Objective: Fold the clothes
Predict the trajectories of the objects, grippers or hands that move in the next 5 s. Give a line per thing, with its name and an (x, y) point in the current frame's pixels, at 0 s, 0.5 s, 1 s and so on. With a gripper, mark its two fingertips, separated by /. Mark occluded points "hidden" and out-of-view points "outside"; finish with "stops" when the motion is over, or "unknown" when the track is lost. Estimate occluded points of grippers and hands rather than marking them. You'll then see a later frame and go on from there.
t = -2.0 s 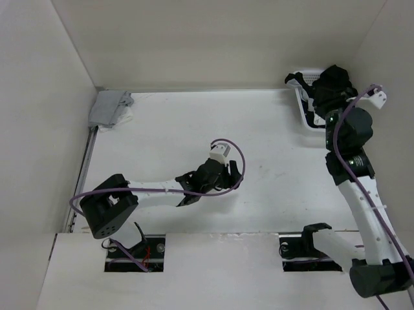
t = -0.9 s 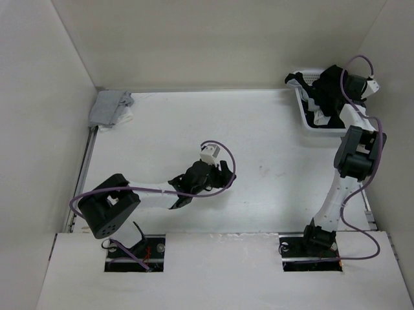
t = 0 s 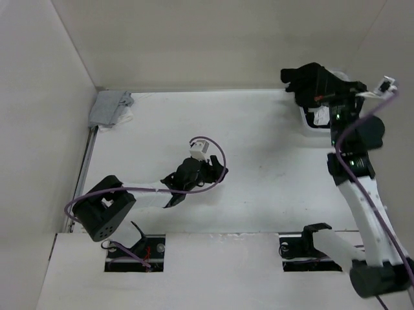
black tank top: (314, 84) (265, 156) (242, 179) (241, 173) (241, 173) (238, 172) (228, 167) (205, 161) (201, 160) stops
robot's left gripper: (215, 167)/(226, 168) (171, 151)/(180, 146) (174, 165)/(182, 161) (212, 190)/(218, 192) (226, 203)/(236, 209) (222, 197)/(224, 198) (173, 152)/(175, 151) (162, 118)/(164, 116) (192, 160)/(199, 158) (215, 196)/(226, 200) (217, 196)/(221, 198)
robot's right gripper: (322, 67)/(322, 67) (266, 89)/(266, 89) (221, 110)/(224, 111) (246, 154)/(246, 154) (255, 185)/(262, 187) (261, 190)/(265, 192) (245, 191)/(254, 193) (241, 197)/(244, 198) (246, 183)/(246, 183) (252, 185)/(255, 186) (249, 191)/(254, 192)

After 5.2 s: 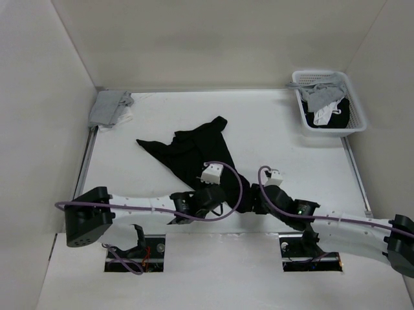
black tank top: (201, 160) (201, 158) (201, 147) (204, 139) (209, 143) (215, 152) (218, 157) (219, 158) (220, 156) (222, 153) (223, 150)
robot's left gripper: (213, 185)/(215, 186) (206, 185)/(208, 186) (197, 166)/(199, 167) (147, 85)/(149, 85) (109, 48)/(111, 48) (167, 72)/(169, 71) (170, 102)/(179, 99) (170, 159)/(179, 156) (174, 166)/(183, 163) (170, 163)/(179, 160) (174, 170)/(184, 167)
robot's right gripper: (240, 201)/(250, 202) (231, 206)/(241, 204) (237, 193)/(237, 193) (273, 95)/(273, 95) (277, 76)/(277, 76) (263, 61)/(263, 61) (255, 106)/(255, 106) (235, 209)/(244, 208) (230, 217)/(235, 217) (248, 187)/(248, 187) (268, 178)/(268, 178)

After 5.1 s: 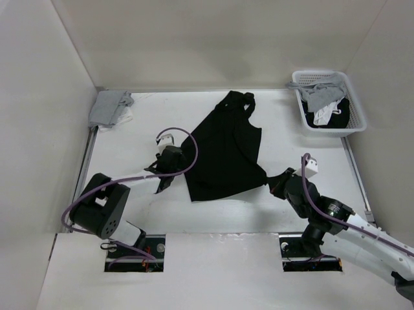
black tank top: (224, 150) (222, 149) (215, 147) (206, 143) (218, 144) (217, 144) (217, 144) (218, 145) (211, 139) (215, 148) (214, 127)
robot's left gripper: (174, 166)/(183, 163) (183, 149)/(184, 148) (175, 127)/(177, 126) (186, 103)/(190, 102) (183, 146)/(190, 144) (185, 143)/(192, 140) (186, 145)/(191, 143) (187, 144)/(189, 143) (170, 105)/(172, 104) (95, 57)/(96, 56) (147, 86)/(149, 85)
robot's right gripper: (268, 178)/(268, 178) (266, 179)/(266, 179) (270, 171)/(270, 171) (273, 161)/(273, 161) (271, 158)/(271, 158) (266, 159)/(266, 159) (266, 159)/(266, 159) (266, 158)/(266, 158) (287, 125)/(287, 125) (405, 56)/(405, 56) (264, 53)/(264, 53)

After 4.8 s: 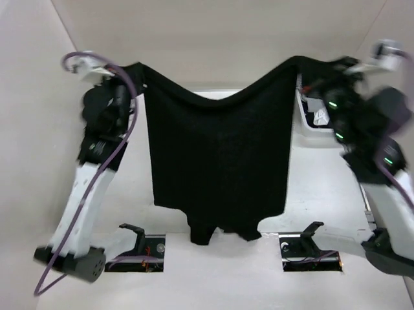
black tank top: (218, 154) (208, 88) (209, 94) (213, 146) (214, 155) (217, 136) (221, 123) (221, 121) (221, 121) (220, 122) (214, 142)
robot's left gripper: (138, 64)/(140, 62) (141, 51)/(143, 49) (132, 66)/(134, 64) (153, 171)/(154, 170) (158, 158)/(160, 156) (176, 76)/(180, 71) (163, 140)/(169, 134) (169, 137)/(172, 133) (168, 135)/(169, 134) (167, 137)/(168, 135) (137, 122)/(138, 121)
robot's right gripper: (302, 54)/(302, 54) (265, 38)/(265, 38) (289, 72)/(289, 72) (257, 196)/(257, 196) (259, 178)/(259, 178) (268, 85)/(269, 85) (258, 135)/(258, 135) (262, 155)/(268, 159) (259, 150)/(264, 156) (261, 150)/(261, 150) (292, 137)/(292, 137)

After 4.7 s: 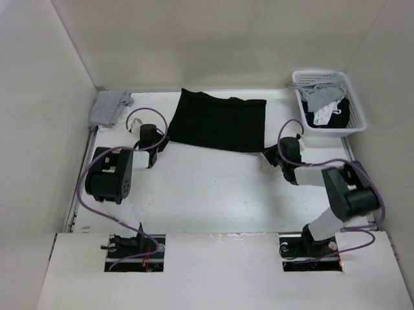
black tank top: (218, 122) (212, 152) (209, 177) (213, 147) (213, 152) (213, 154) (216, 155) (224, 156) (228, 156) (225, 156) (224, 156)
robot's left gripper: (166, 138)/(167, 136) (131, 124)/(132, 123) (155, 133)/(156, 132) (159, 114)/(160, 113) (157, 144)/(158, 142) (156, 162)/(158, 160) (163, 158)/(166, 155) (186, 161)/(189, 159) (172, 154)/(174, 152) (164, 157)/(167, 155) (199, 159)/(202, 157)
robot's right gripper: (262, 149)/(262, 149) (297, 138)/(297, 138) (269, 137)/(269, 137) (266, 113)/(266, 113) (267, 150)/(267, 150) (266, 167)/(271, 170) (261, 165)/(261, 165) (282, 148)/(282, 148) (242, 136)/(242, 136) (198, 152)/(204, 151) (238, 160)/(238, 160)

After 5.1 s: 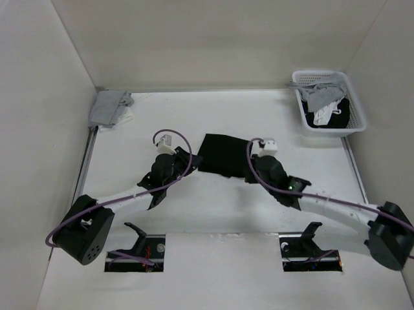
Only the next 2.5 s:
robot's left gripper: (198, 159)/(201, 157) (199, 144)/(202, 143) (202, 162)/(205, 160) (204, 170)/(206, 168) (204, 173)/(206, 172) (185, 148)/(194, 144)
robot's right gripper: (243, 168)/(243, 168) (250, 169)/(250, 169) (217, 138)/(219, 138) (210, 146)/(211, 146) (211, 135)/(212, 136) (235, 128)/(242, 131)

